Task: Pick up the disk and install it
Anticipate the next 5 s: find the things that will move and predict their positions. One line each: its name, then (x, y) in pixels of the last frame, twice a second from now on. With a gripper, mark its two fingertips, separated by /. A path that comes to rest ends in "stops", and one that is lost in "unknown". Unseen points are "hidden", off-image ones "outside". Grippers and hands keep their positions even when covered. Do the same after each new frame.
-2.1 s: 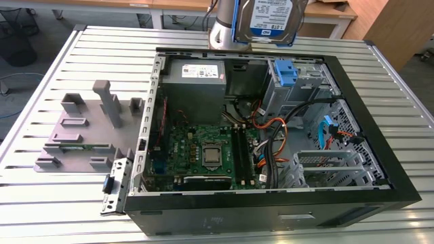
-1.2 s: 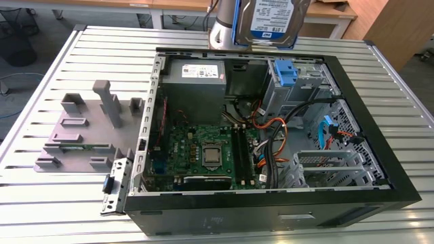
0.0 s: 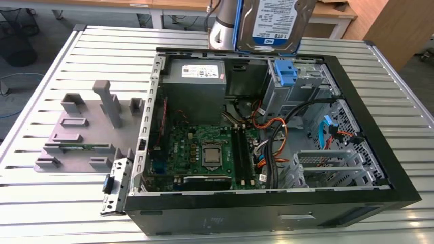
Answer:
hard disk in blue caddy: (275, 16) (276, 17) (277, 18) (277, 18) (277, 18) (278, 19) (279, 21) stops

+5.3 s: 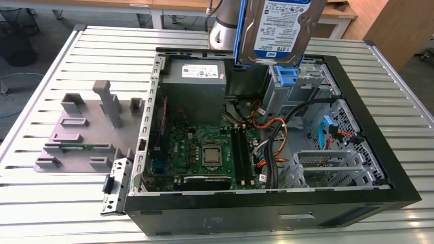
hard disk in blue caddy: (279, 24) (280, 26) (281, 29) (282, 31) (283, 33) (284, 35) (284, 37) (285, 39) (286, 41) (287, 43) (288, 45)
gripper: outside outside outside outside outside/(281, 2) outside/(281, 5) outside/(282, 8) outside/(283, 10) outside/(283, 10) (279, 0)/(284, 12) (281, 3)/(285, 15)

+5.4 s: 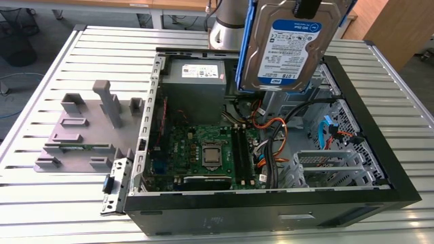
hard disk in blue caddy: (288, 46) (289, 49) (290, 51) (291, 52) (292, 53) (292, 54) (293, 55) (294, 57) stops
gripper: (282, 6)/(286, 18) (283, 9)/(288, 21) (284, 11)/(289, 24) (285, 12)/(289, 25) (285, 14)/(290, 26) (286, 15)/(291, 27) (287, 16)/(292, 29) (287, 18)/(293, 31) stops

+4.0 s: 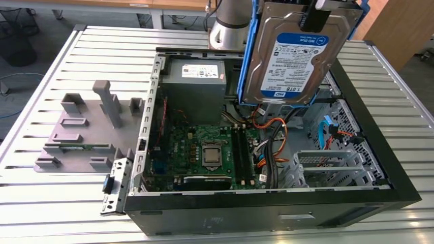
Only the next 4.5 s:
hard disk in blue caddy: (294, 58) (294, 58) (295, 60) (295, 62) (294, 65) (292, 67) stops
gripper: (288, 19)/(293, 32) (288, 19)/(293, 32) (288, 20)/(294, 34) (290, 24)/(295, 38) (288, 30)/(294, 44) (287, 36)/(292, 50) stops

